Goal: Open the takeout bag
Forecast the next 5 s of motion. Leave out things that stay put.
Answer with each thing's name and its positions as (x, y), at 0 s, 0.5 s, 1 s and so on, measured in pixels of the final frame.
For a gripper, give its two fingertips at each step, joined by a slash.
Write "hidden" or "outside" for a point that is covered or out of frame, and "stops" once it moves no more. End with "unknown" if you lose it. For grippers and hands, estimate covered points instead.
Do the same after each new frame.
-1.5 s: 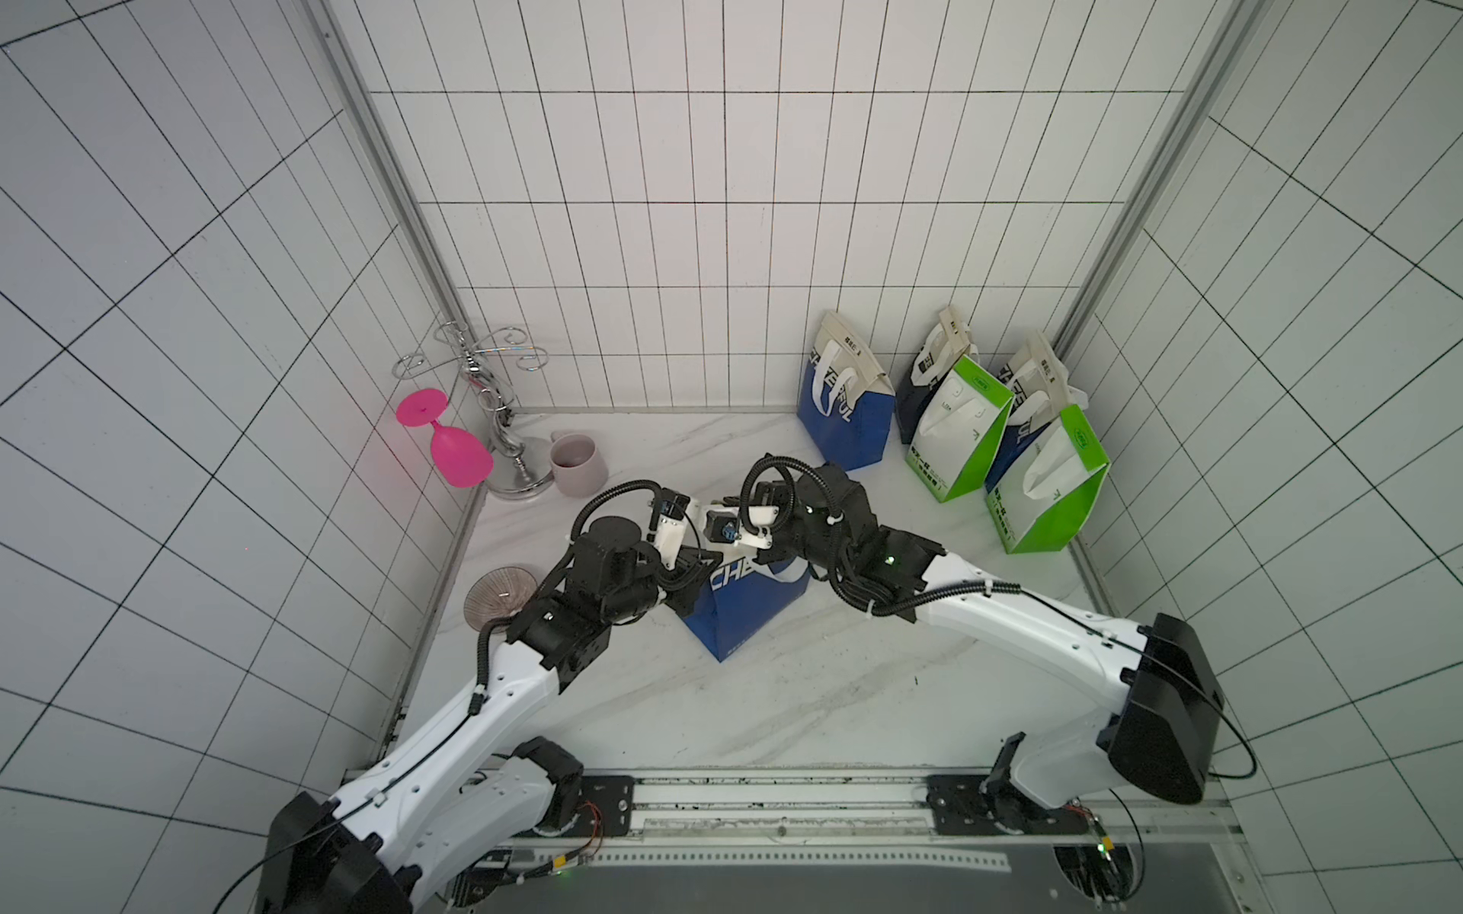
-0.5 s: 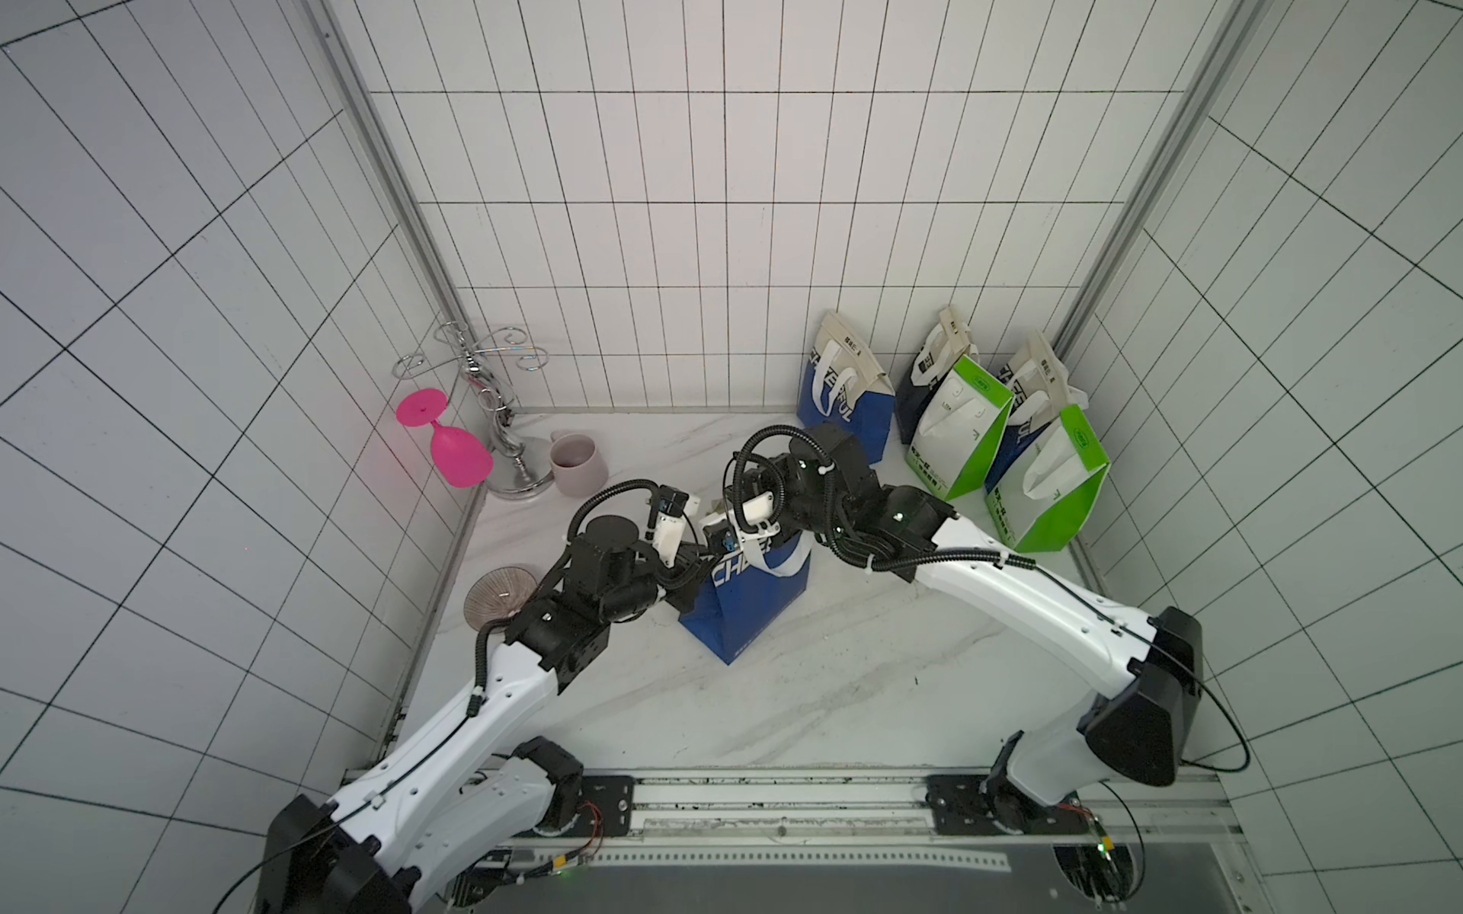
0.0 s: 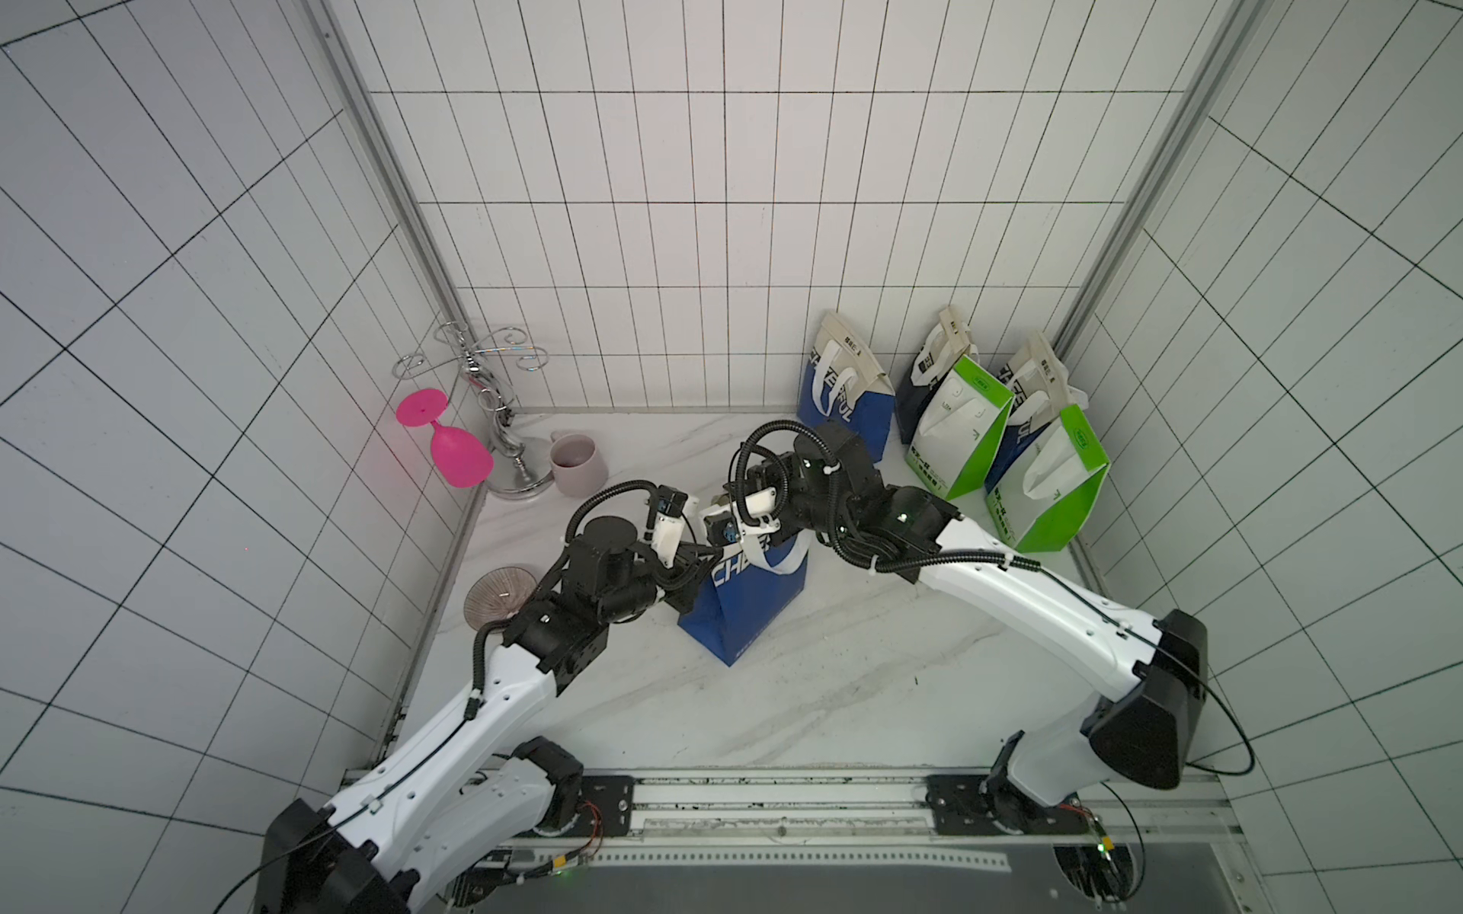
robot's right gripper: (729, 486)/(729, 483) (732, 495)/(733, 481) (740, 506)/(742, 492) (737, 519)/(740, 505) (731, 515)/(732, 508) (733, 517)/(736, 508) (737, 515)/(737, 515) (751, 505)/(751, 505) (753, 495)/(753, 495) (753, 493)/(753, 493) (752, 493)/(752, 478)

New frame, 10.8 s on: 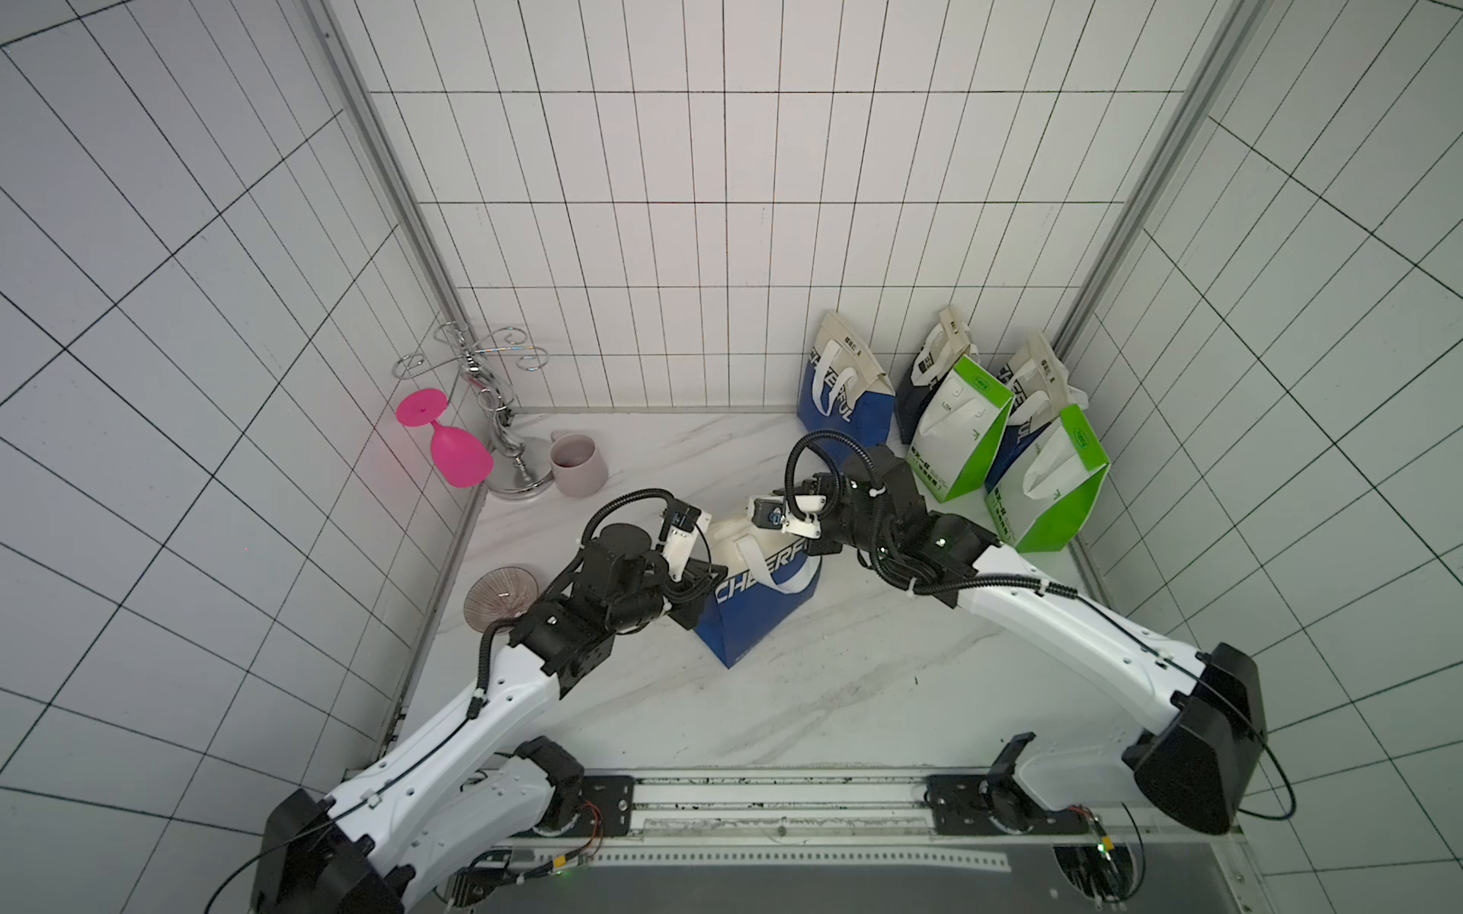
robot's left gripper: (725, 572)/(726, 573) (725, 573)/(726, 574) (724, 573)/(725, 574) (724, 571)/(725, 571) (725, 567)/(726, 567) (725, 566)/(726, 567) (726, 564)/(727, 565) (717, 573)/(731, 582) (698, 558)/(744, 586) (692, 544)/(733, 576) (680, 547)/(713, 576)
robot's right gripper: (776, 503)/(778, 491) (776, 506)/(778, 494) (772, 502)/(772, 502) (773, 494)/(773, 494) (767, 473)/(767, 473) (768, 471)/(768, 470) (766, 465)/(767, 465) (772, 459)/(774, 450) (776, 456)/(779, 447) (801, 470)/(806, 461) (812, 488)/(819, 479)

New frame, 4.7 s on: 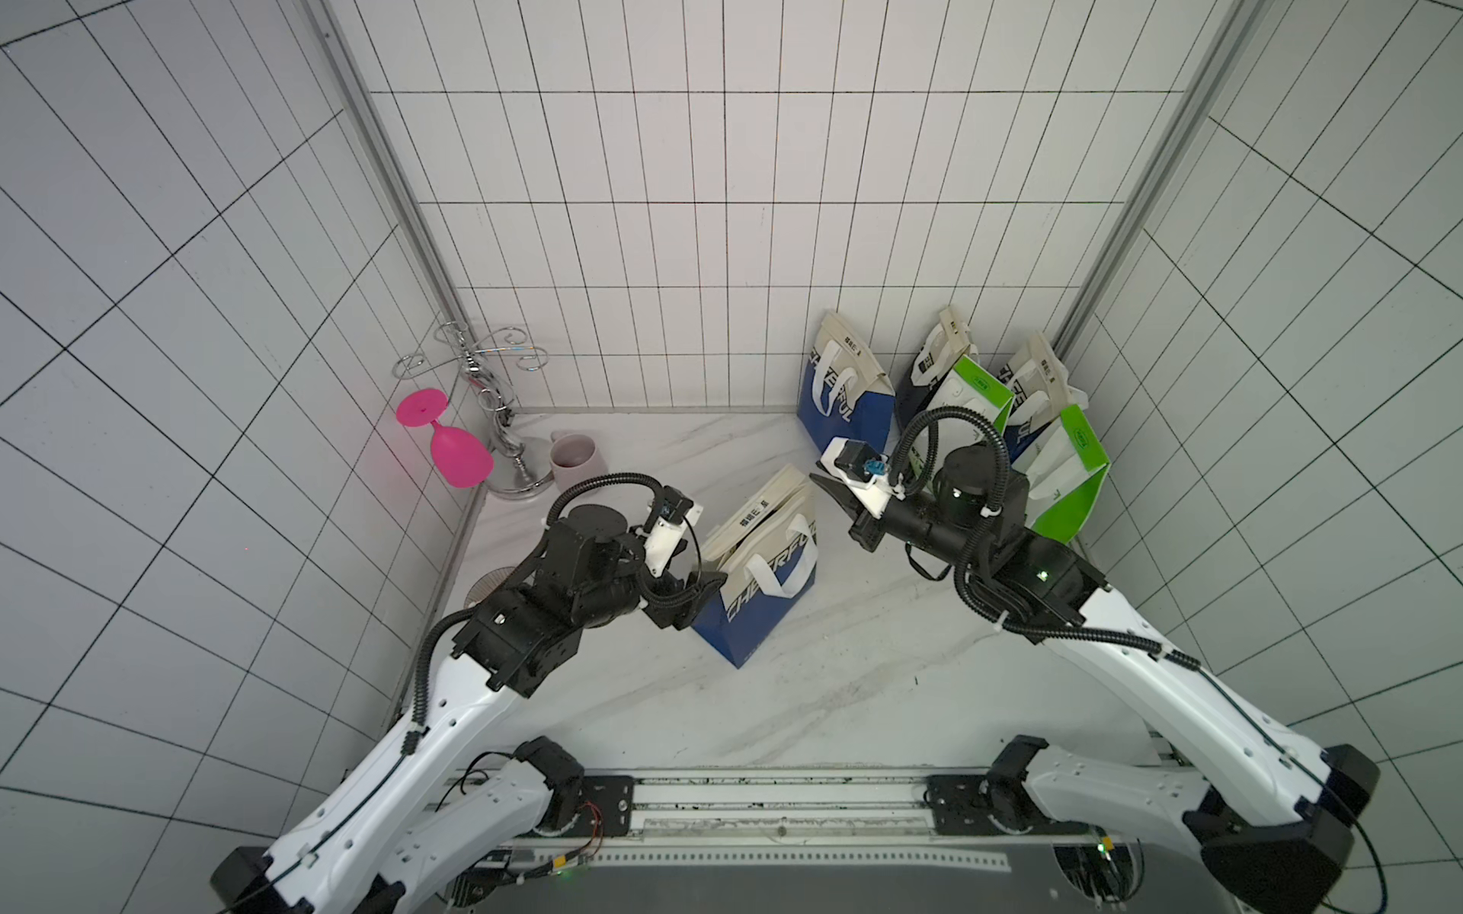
blue and cream takeout bag: (754, 569) (753, 567) (752, 569) (752, 568) (748, 558) (717, 514) (677, 451) (654, 410) (643, 393) stops
robot's left gripper: (687, 546)/(724, 578) (681, 547)/(714, 572) (666, 550)/(708, 587) (669, 536)/(706, 562) (692, 531)/(693, 532) (660, 463)/(661, 464) (616, 398)/(617, 399) (599, 365)/(600, 365) (577, 360)/(596, 358) (578, 360)/(611, 355) (580, 445)/(615, 438)
robot's right gripper: (810, 476)/(816, 466) (810, 498)/(816, 488) (806, 505)/(812, 495) (804, 508)/(810, 498) (802, 512)/(808, 501) (798, 532)/(804, 521) (798, 555)/(803, 545) (787, 574)/(792, 563) (782, 582)/(786, 572) (783, 577)/(789, 567) (803, 530)/(812, 522)

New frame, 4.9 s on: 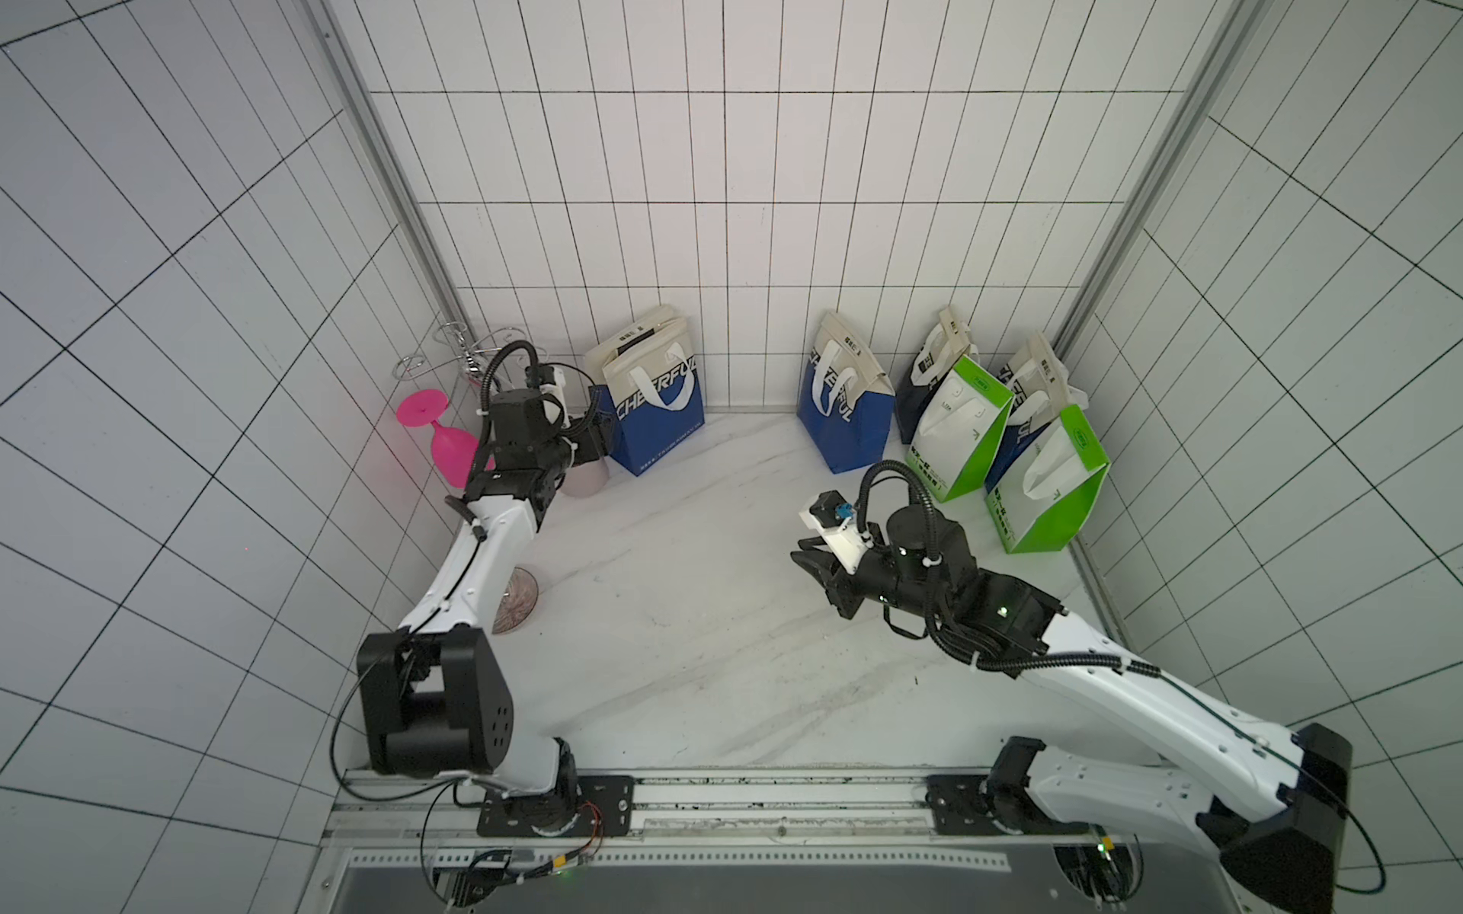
blue and cream takeout bag: (846, 395) (844, 395) (840, 395) (839, 395) (839, 395) (839, 395) (836, 405) (809, 463) (762, 552) (773, 568) (789, 572)
robot's left gripper: (578, 426)/(613, 419) (612, 533)/(646, 537) (625, 545)/(658, 553) (625, 545)/(658, 552) (625, 546)/(658, 553) (625, 546)/(659, 553) (625, 546)/(659, 553) (649, 544)/(680, 548) (675, 574)/(709, 586) (685, 582)/(718, 599) (692, 556)/(730, 578)
robot's right gripper: (794, 554)/(801, 545) (863, 404)/(881, 402) (866, 386)/(884, 389) (861, 380)/(879, 385) (848, 386)/(867, 393) (839, 394)/(856, 399) (844, 390)/(845, 391) (825, 450)/(825, 450) (814, 577)/(814, 577) (826, 580)/(826, 580) (844, 574)/(853, 569)

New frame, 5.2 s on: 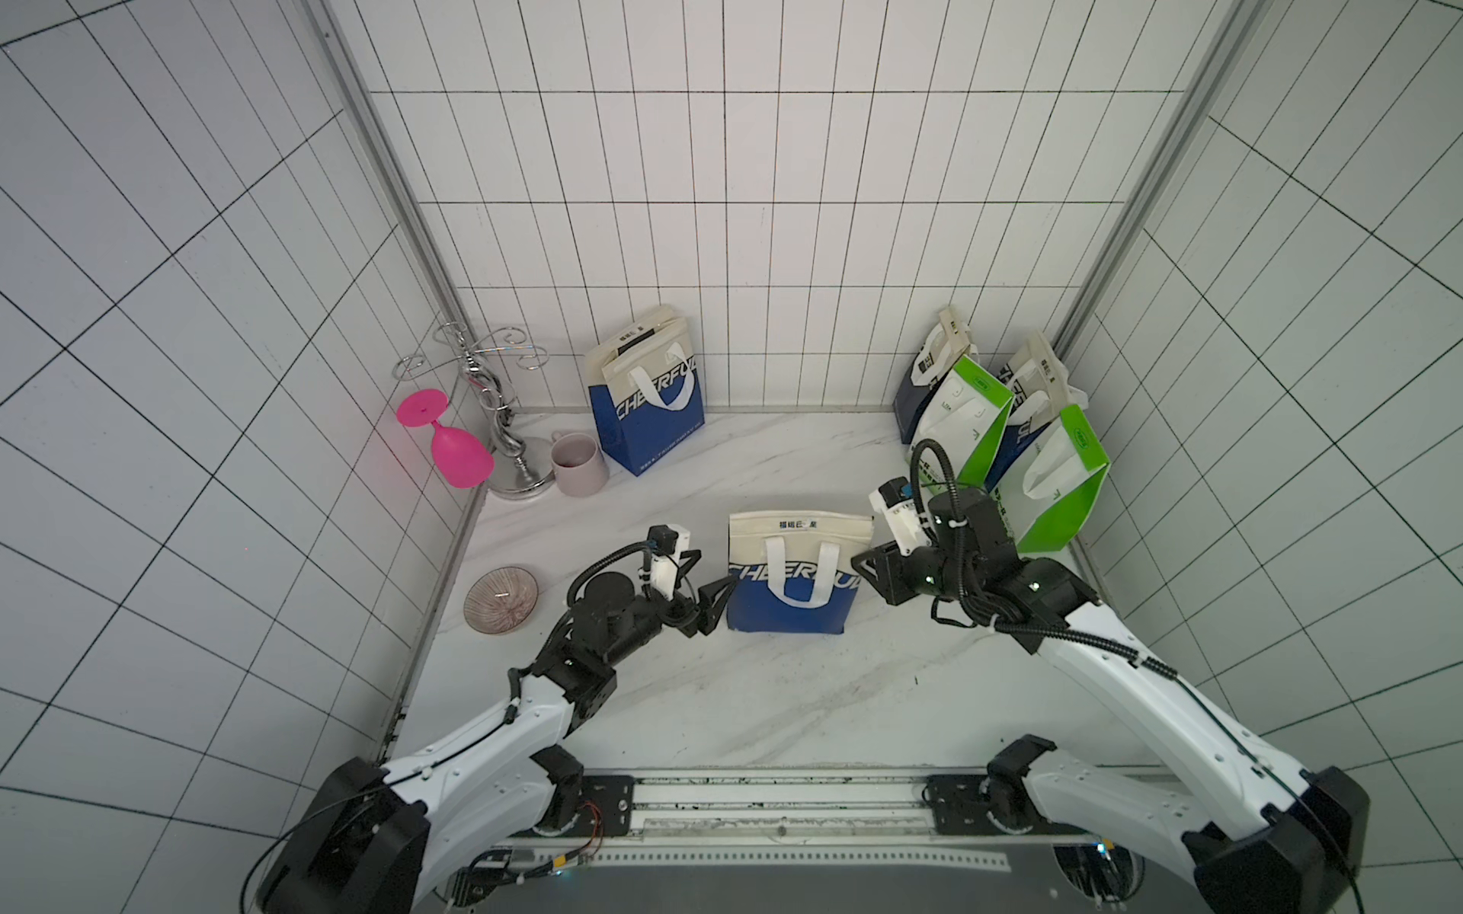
robot's left gripper: (700, 554)/(737, 578) (723, 550)/(751, 577) (749, 569)/(751, 571) stops
robot's right gripper: (852, 563)/(862, 559) (853, 560)/(863, 555) (862, 572)/(872, 568) (825, 573)/(835, 559) (747, 559)/(752, 541) (750, 544)/(757, 526) (753, 545)/(760, 526) (753, 541)/(760, 523) (746, 546)/(753, 521) (742, 533)/(748, 514) (741, 522)/(746, 508)

